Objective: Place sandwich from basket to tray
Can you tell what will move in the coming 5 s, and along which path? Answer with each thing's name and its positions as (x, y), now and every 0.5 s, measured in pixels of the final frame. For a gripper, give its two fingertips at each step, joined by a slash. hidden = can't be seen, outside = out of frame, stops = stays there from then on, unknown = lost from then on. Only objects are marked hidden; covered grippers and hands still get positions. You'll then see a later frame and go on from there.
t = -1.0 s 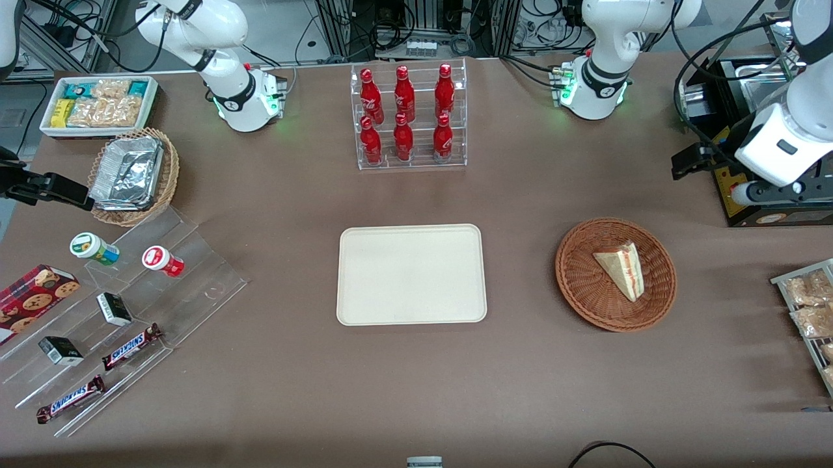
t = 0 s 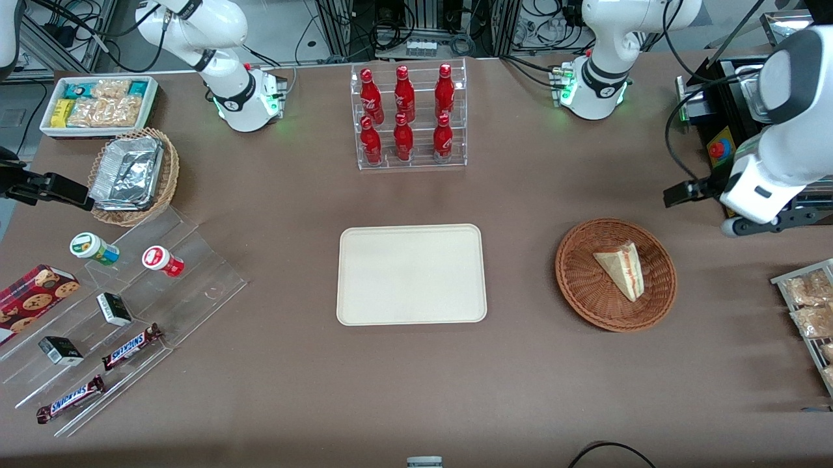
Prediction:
wrapped triangular sandwich: (622, 269) (622, 269) (622, 269) (622, 269) (622, 269) (622, 269) (623, 269) (625, 270) (575, 272) (513, 270) (481, 273)
gripper: (668, 202)/(713, 193) (650, 224)/(687, 208) (636, 238)/(669, 221) (626, 249)/(659, 232) (618, 257)/(649, 242) (611, 263)/(640, 248) (617, 259)/(628, 254) (622, 259)/(628, 256) (576, 252)/(583, 251) (511, 245)/(518, 245) (457, 252)/(464, 252)

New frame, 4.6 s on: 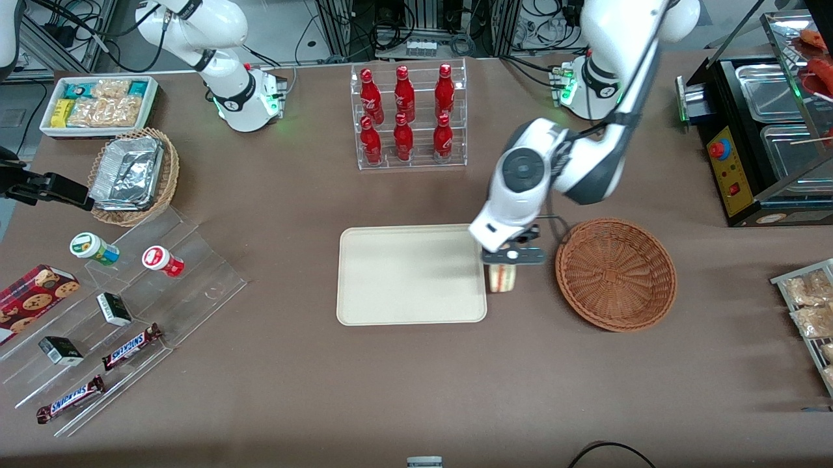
wrapped triangular sandwich: (501, 269) (477, 273) (453, 278) (444, 279) stops
gripper: (499, 245)/(506, 245) (452, 254)/(459, 254) (445, 262)/(451, 262) (439, 264)/(454, 264) (425, 261)/(460, 262) (426, 256)/(464, 254) (476, 267)/(516, 261) (536, 277)/(578, 270) (555, 276)/(598, 268) (613, 256)/(660, 251) (679, 195)/(730, 191)

